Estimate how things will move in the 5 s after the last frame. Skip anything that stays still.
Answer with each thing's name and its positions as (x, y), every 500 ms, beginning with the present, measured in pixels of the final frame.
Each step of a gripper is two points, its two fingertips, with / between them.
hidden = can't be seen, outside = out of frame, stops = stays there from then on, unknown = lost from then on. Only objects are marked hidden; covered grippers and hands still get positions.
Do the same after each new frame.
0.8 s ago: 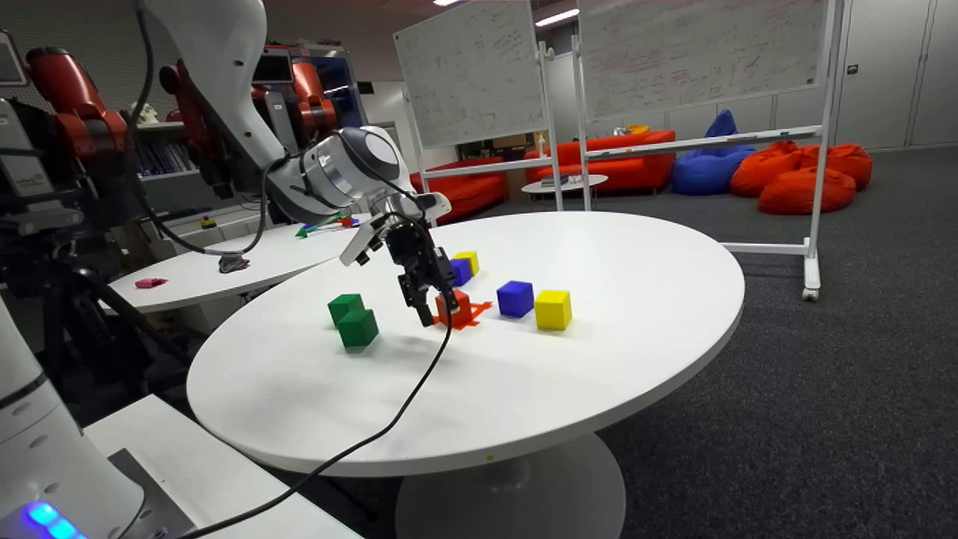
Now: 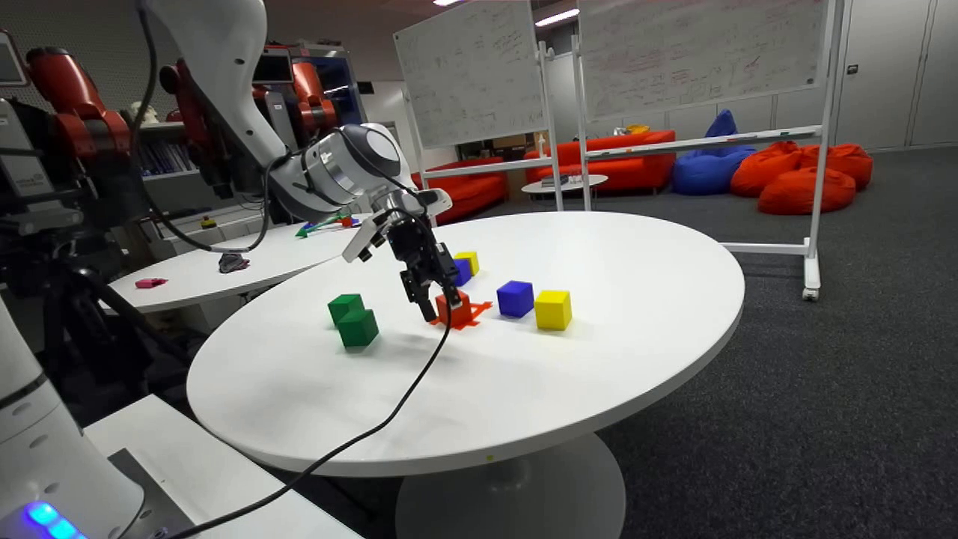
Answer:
gripper: (458, 308)/(434, 320) (463, 301)/(439, 313) (463, 301)/(439, 314) (466, 314)/(442, 326) (468, 326)/(444, 337) (468, 324)/(444, 335) (473, 313)/(449, 325) (479, 297)/(455, 310) stops

